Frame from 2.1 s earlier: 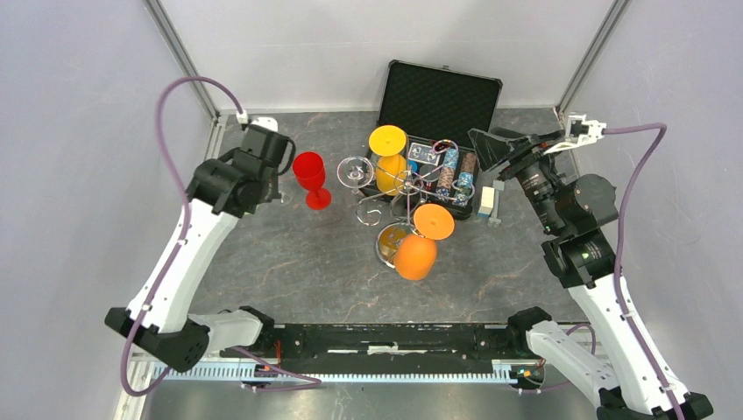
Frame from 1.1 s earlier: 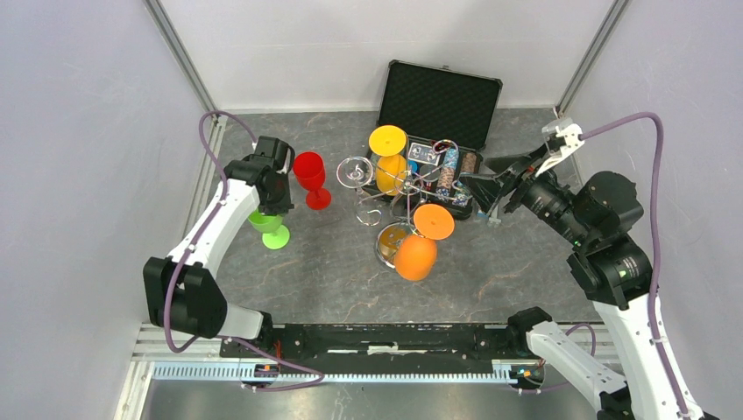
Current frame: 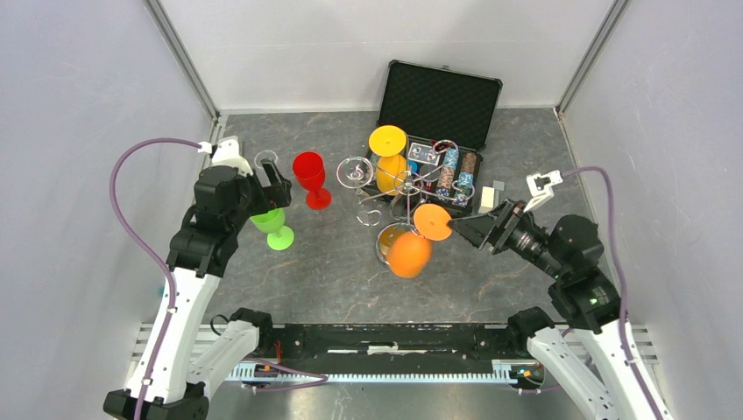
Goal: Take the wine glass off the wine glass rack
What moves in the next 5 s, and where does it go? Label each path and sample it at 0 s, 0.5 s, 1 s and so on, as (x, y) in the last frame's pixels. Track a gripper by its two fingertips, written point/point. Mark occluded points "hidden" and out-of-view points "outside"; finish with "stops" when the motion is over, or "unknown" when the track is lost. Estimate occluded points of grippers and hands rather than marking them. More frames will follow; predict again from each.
orange plastic wine glass: (418, 242) (421, 251) (427, 249) (424, 244) (422, 246) (421, 241) (420, 242) (421, 239) (419, 233) (418, 226) (417, 232)
robot's right gripper: (450, 220)/(463, 220) (461, 209)/(464, 214) (454, 211)/(456, 217) (451, 213)/(452, 219) (447, 214)/(448, 218) (445, 214)/(445, 215) (442, 218)/(441, 219) (439, 221)/(439, 221) (442, 220)/(442, 220) (439, 218)/(439, 218) (438, 224)/(438, 224)

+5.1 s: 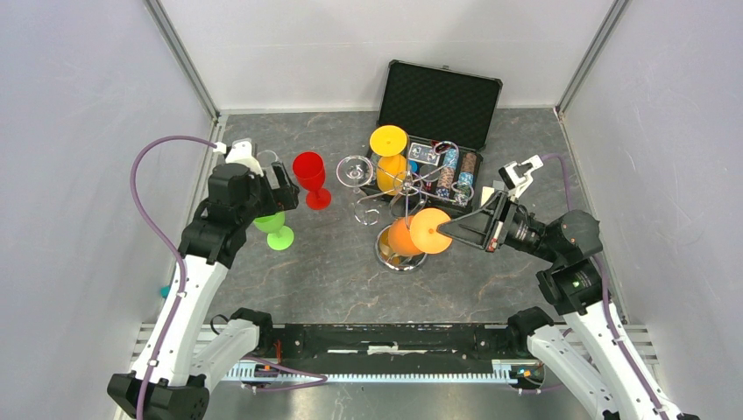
orange plastic wine glass: (417, 233) (426, 224) (436, 215) (446, 210) (463, 213) (463, 201) (435, 153) (412, 148) (409, 156) (400, 168) (387, 157)
robot's left gripper: (262, 195)/(296, 188) (262, 195)/(296, 188) (262, 195)/(296, 188) (260, 193)/(294, 187) (264, 169)/(296, 164) (294, 158)/(315, 154) (358, 145)/(354, 138) (376, 149)/(363, 146) (372, 156)/(362, 157) (367, 173)/(367, 173) (364, 162)/(364, 162)
robot's right gripper: (438, 225)/(438, 225) (431, 225)/(431, 225) (435, 208)/(435, 208) (461, 203)/(461, 203) (479, 208)/(479, 208) (500, 203)/(500, 203) (475, 165)/(475, 165) (463, 158)/(463, 158) (465, 164)/(465, 164) (459, 167)/(459, 167) (463, 161)/(437, 156)

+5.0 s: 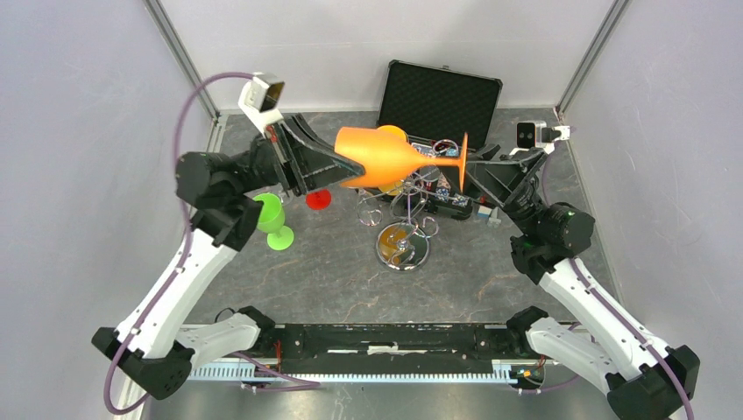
orange plastic wine glass: (392, 159) (296, 127) (280, 176) (297, 222) (308, 223) stops
robot's left gripper: (365, 166)/(365, 166) (288, 122)/(288, 122) (296, 187)/(296, 187) (312, 224)/(312, 224) (322, 220)/(322, 220) (318, 216)/(323, 216) (296, 185)/(323, 187) (303, 166)/(334, 163) (334, 170)/(352, 168) (344, 175)/(357, 174) (346, 173)/(352, 172)
robot's right gripper: (463, 162)/(438, 157) (467, 165)/(459, 151) (451, 166)/(451, 157) (447, 169)/(447, 162) (450, 175)/(450, 168) (450, 176)/(451, 170) (449, 176)/(452, 170) (454, 175)/(460, 169) stops

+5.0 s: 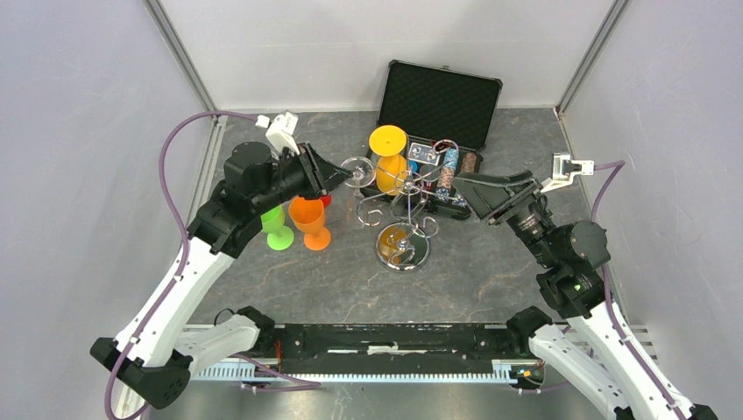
clear wine glass: (359, 194) (356, 194) (356, 193) (356, 191) (347, 188) (346, 180) (358, 179) (360, 189) (340, 203) (335, 199) (332, 193)
robot's left gripper: (346, 173)/(352, 173) (345, 165)/(347, 164) (351, 168)/(352, 167) (352, 169)/(354, 166) (352, 167)/(352, 167) (346, 154)/(346, 154) (359, 156)/(359, 156) (357, 166)/(357, 166) (340, 183)/(340, 183) (326, 170)/(326, 170) (316, 165)/(316, 165)
robot's right gripper: (454, 176)/(460, 172) (454, 176)/(460, 172) (455, 177)/(461, 172) (453, 177)/(460, 173) (454, 176)/(461, 172) (453, 178)/(460, 175) (456, 180)/(463, 175) (452, 183)/(463, 174) (432, 197)/(444, 166) (384, 187)/(393, 145) (330, 210)/(340, 174)

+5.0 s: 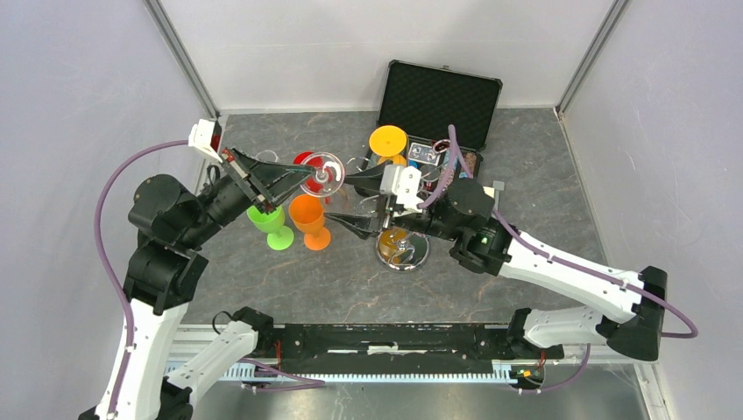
clear wine glass: (332, 193) (328, 196) (322, 195) (336, 177) (349, 160) (355, 157) (355, 157) (352, 157) (351, 159) (349, 151) (301, 114)
robot's left gripper: (314, 166)/(314, 166) (311, 171)/(311, 171) (308, 174)/(307, 168) (281, 189)/(280, 174) (298, 187)/(298, 175) (311, 177)/(307, 175) (306, 177)/(304, 177) (307, 176)/(306, 176) (307, 176)/(307, 176) (306, 159)/(306, 159) (269, 131)/(269, 131)
robot's right gripper: (326, 209)/(335, 176) (315, 193)/(321, 175) (308, 185)/(308, 185) (329, 149)/(329, 149) (375, 129)/(375, 129) (385, 126)/(385, 126) (394, 122)/(394, 122) (391, 123)/(391, 123) (388, 126)/(388, 123) (381, 139)/(385, 128) (388, 152)/(393, 138)

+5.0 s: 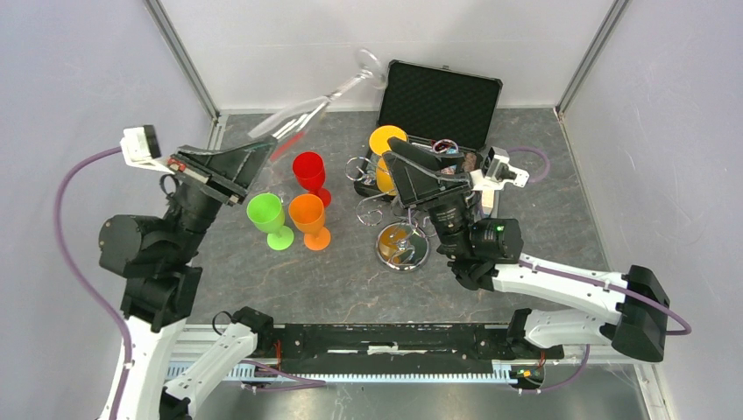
clear wine glass: (308, 111) (206, 156) (217, 208) (233, 250) (260, 260) (271, 260) stops
robot's left gripper: (276, 132)/(276, 132) (201, 166)/(201, 166) (212, 219)/(212, 219) (248, 249)/(248, 249) (272, 252)/(272, 252) (264, 245)/(284, 242) (260, 188)/(296, 184) (340, 136)/(365, 130) (367, 130)/(382, 124) (379, 136)/(385, 132) (386, 138)/(387, 136)
robot's right gripper: (387, 151)/(392, 137) (406, 164)/(415, 148) (421, 171)/(433, 156) (437, 170)/(449, 158) (436, 171)/(449, 160) (440, 172)/(454, 161) (447, 176)/(460, 164) (447, 183)/(464, 172) stops

